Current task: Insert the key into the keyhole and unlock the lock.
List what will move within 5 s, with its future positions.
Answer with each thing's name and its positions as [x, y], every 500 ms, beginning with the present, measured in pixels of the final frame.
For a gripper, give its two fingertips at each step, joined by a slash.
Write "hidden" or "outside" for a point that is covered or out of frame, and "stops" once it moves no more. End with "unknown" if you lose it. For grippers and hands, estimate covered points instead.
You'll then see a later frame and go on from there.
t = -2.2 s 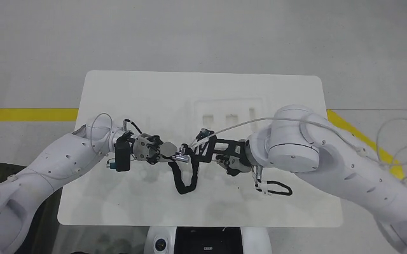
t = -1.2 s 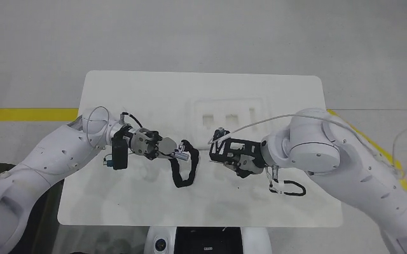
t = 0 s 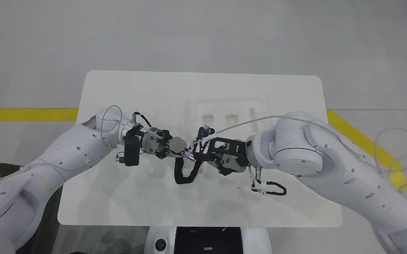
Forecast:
robot's right gripper: [208, 163]/[208, 162] [204, 165]/[204, 164] [218, 164]/[218, 163] [219, 163]/[219, 162] [212, 162]/[212, 162] [211, 160]/[211, 160] stops

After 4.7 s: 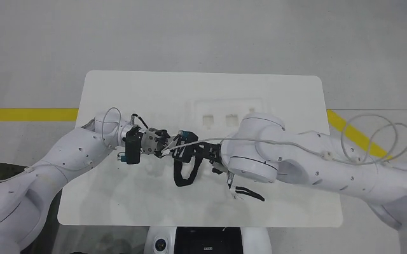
black chain lock with silver cylinder: [188, 163] [188, 163] [189, 163] [188, 163] [187, 168] [188, 174] [190, 177] [188, 176] [183, 174] stops
small metal key: hidden hidden hidden hidden hidden [225, 140] [236, 139] [238, 141] [247, 139] [247, 137] [245, 135]
robot's left gripper: [184, 150]/[184, 151] [186, 150]/[185, 151] [187, 149]/[187, 150] [187, 149]/[187, 150] [184, 155]/[184, 157] [192, 161]/[192, 163] [193, 163]/[193, 164] [190, 160]/[189, 161] [179, 157]/[179, 159] stops
robot's right gripper: [213, 159]/[213, 159] [211, 159]/[211, 159] [207, 160]/[207, 159] [207, 161]/[207, 161] [211, 158]/[211, 157] [232, 146]/[232, 146] [239, 143]/[239, 143] [236, 147]/[236, 147] [251, 145]/[251, 144] [251, 142]/[251, 142] [247, 141]/[247, 141]

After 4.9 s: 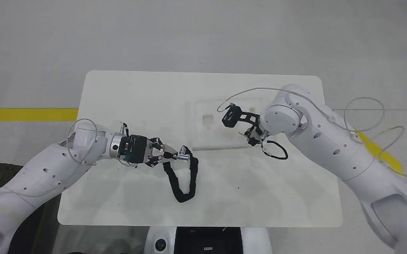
small metal key: [245, 135] [244, 136] [244, 137] [243, 138] [243, 138] [243, 139] [243, 139] [243, 139] [243, 139] [242, 138] [236, 144]
robot's right gripper: [248, 141]/[248, 141] [245, 143]/[246, 140] [243, 144]/[246, 138] [243, 144]/[245, 140] [244, 143]/[246, 141] [244, 143]/[246, 139] [242, 142]/[245, 138] [244, 143]/[248, 138] [245, 143]/[246, 141] [244, 140]/[244, 140] [241, 149]/[241, 149]

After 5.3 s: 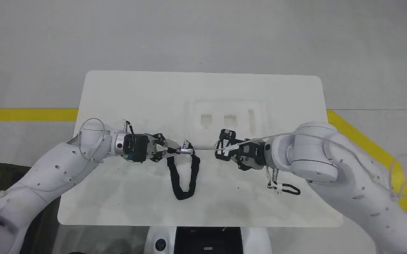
small metal key: [228, 156] [212, 157] [211, 156] [212, 157] [210, 158] [205, 160] [199, 158] [197, 155] stops
robot's left gripper: [181, 150]/[181, 151] [186, 152]/[186, 153] [182, 152]/[182, 153] [175, 153]/[175, 154] [176, 153]/[176, 154] [171, 155]/[171, 156] stops
robot's right gripper: [228, 156]/[228, 155] [210, 157]/[210, 157] [210, 156]/[210, 155] [211, 161]/[211, 160] [211, 160]/[211, 160] [208, 169]/[207, 168] [201, 163]/[201, 162] [200, 158]/[200, 158] stops

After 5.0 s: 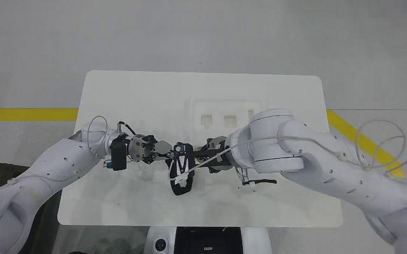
black chain lock with silver cylinder: [180, 168] [180, 168] [180, 168] [180, 168] [179, 168] [178, 167] [178, 166] [179, 164] [180, 162] [181, 160] [181, 158]
small metal key: [194, 156] [193, 155] [189, 156] [186, 157] [186, 157] [189, 155] [191, 153] [195, 151] hidden hidden hidden
robot's right gripper: [199, 159]/[199, 159] [198, 158]/[198, 157] [195, 160]/[195, 160] [191, 161]/[191, 161] [190, 160]/[190, 160] [191, 156]/[191, 156] [191, 153]/[192, 152] [193, 150]/[193, 150] [198, 150]/[198, 150] [194, 151]/[194, 150] [187, 155]/[187, 155]

